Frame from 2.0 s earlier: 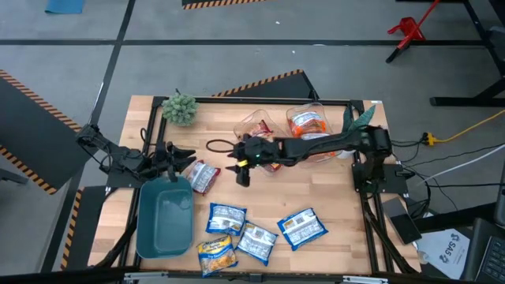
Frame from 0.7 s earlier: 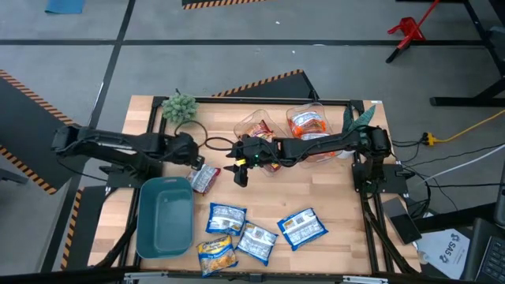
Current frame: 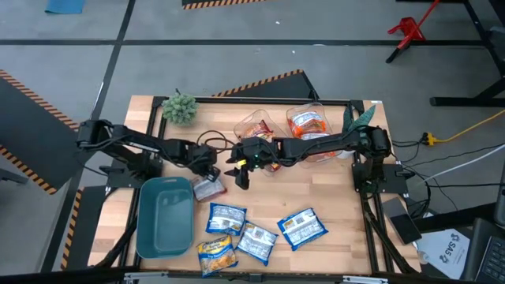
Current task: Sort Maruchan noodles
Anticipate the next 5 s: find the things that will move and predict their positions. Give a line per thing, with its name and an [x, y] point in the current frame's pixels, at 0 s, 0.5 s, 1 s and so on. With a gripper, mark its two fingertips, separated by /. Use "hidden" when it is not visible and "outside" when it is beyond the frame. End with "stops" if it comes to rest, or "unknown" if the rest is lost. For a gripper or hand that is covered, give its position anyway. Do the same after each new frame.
dark red noodle packet: [208, 188] [209, 188] [210, 188] [218, 189] [232, 191] [233, 188] [235, 187] [239, 188] stops
robot's left gripper: [210, 172]/[210, 172] [218, 171]/[218, 171] [206, 176]/[206, 176] [206, 182]/[206, 182] [227, 186]/[227, 186] [230, 183]/[230, 183] [218, 181]/[218, 181] [220, 185]/[220, 185] [221, 187]/[221, 187] [230, 190]/[230, 190] [227, 193]/[227, 193]
robot's right gripper: [224, 174]/[226, 164] [239, 196]/[241, 186] [239, 199]/[241, 189] [238, 200]/[241, 190] [243, 204]/[246, 194] [256, 209]/[259, 198] [252, 210]/[255, 199] [251, 207]/[254, 196] [249, 204]/[251, 193] stops

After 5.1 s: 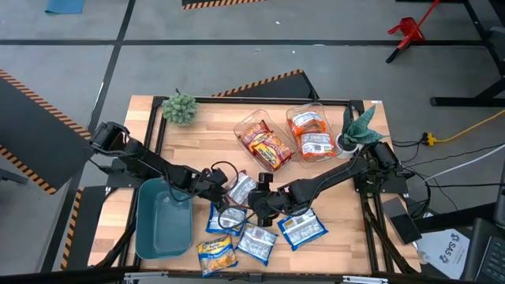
robot's right gripper: [250, 204]/[251, 192] [249, 198]/[251, 187] [246, 183]/[252, 175] [246, 183]/[252, 175] [246, 184]/[252, 176] [250, 184]/[258, 178] [252, 184]/[261, 181] [248, 188]/[257, 186] [251, 183]/[260, 181] [249, 185]/[261, 185] [243, 180]/[254, 181]

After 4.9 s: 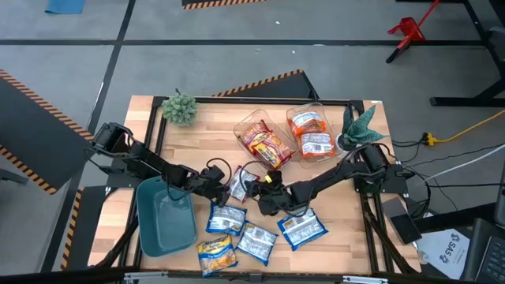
dark red noodle packet: [243, 185] [242, 184] [246, 165] [250, 146] [254, 128] [252, 128] [253, 131] stops
robot's left gripper: [225, 190]/[225, 190] [226, 189]/[226, 189] [230, 193]/[230, 193] [226, 180]/[226, 180] [219, 171]/[219, 171] [219, 169]/[219, 169] [219, 169]/[219, 169] [219, 170]/[219, 170] [218, 168]/[218, 168] [218, 170]/[218, 170] [214, 186]/[214, 186]
robot's right gripper: [245, 180]/[256, 182] [237, 182]/[245, 182] [236, 183]/[240, 183] [238, 160]/[241, 159] [251, 127]/[255, 127] [248, 127]/[252, 128] [248, 132]/[258, 131] [265, 131]/[275, 127] [264, 142]/[264, 142] [258, 141]/[259, 140] [281, 194]/[282, 191]

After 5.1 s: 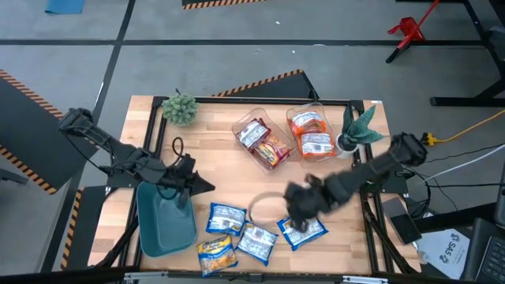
blue and white noodle packet: [302, 229] [302, 229] [300, 229] [296, 228] [288, 218] [269, 205] [229, 193] [191, 206] [176, 221] [175, 222] [175, 227]
robot's left gripper: [215, 188]/[215, 188] [235, 205]/[235, 205] [247, 211]/[247, 211] [253, 215]/[253, 215] [254, 211]/[254, 211] [244, 202]/[244, 202] [198, 180]/[198, 180] [185, 176]/[185, 176] stops
robot's right gripper: [292, 206]/[293, 203] [316, 224]/[328, 211] [308, 232]/[319, 223] [298, 230]/[308, 225] [296, 218]/[299, 217] [284, 202]/[285, 202] [245, 186]/[245, 186] [200, 200]/[200, 199] [184, 214]/[185, 213] [183, 213]/[183, 212] [181, 221]/[181, 214]

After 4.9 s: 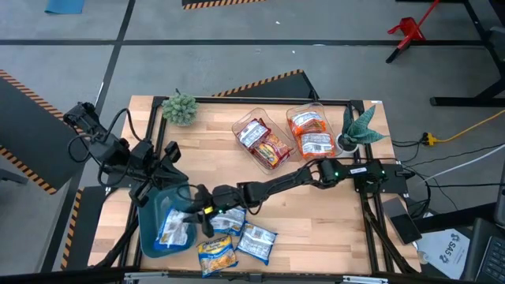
blue and white noodle packet: [226, 219] [226, 219] [226, 219] [226, 219] [226, 219] [226, 216] [223, 213] [220, 213] [201, 210] [183, 206] [175, 206]
robot's right gripper: [182, 221]/[182, 215] [185, 221]/[185, 211] [236, 232]/[236, 222] [237, 240]/[235, 229] [233, 241]/[229, 221] [231, 231]/[229, 214] [230, 216]/[231, 210] [221, 208]/[221, 208] [196, 201]/[196, 201] [178, 201]/[178, 201] [176, 194]/[176, 193]

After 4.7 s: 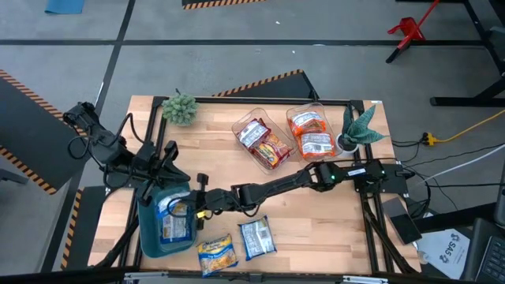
blue and white noodle packet: [257, 238] [257, 238] [257, 238] [257, 238] [257, 238] [257, 238] [257, 238] [257, 238] [257, 237] [255, 234] [249, 218]
robot's left gripper: [189, 178]/[189, 178] [189, 178]/[189, 178] [189, 179]/[189, 180] [196, 188]/[196, 188] [186, 207]/[186, 207] [179, 235]/[179, 235] [169, 208]/[169, 208] [167, 225]/[167, 225] [179, 227]/[179, 227] [182, 221]/[182, 221] [183, 218]/[183, 218]
robot's right gripper: [177, 199]/[177, 199] [175, 198]/[175, 193] [180, 223]/[177, 210] [186, 216]/[185, 210] [208, 222]/[207, 221] [223, 222]/[223, 222] [225, 226]/[225, 225] [240, 244]/[239, 236] [264, 262]/[260, 246] [264, 254]/[260, 239] [258, 232]/[257, 224]

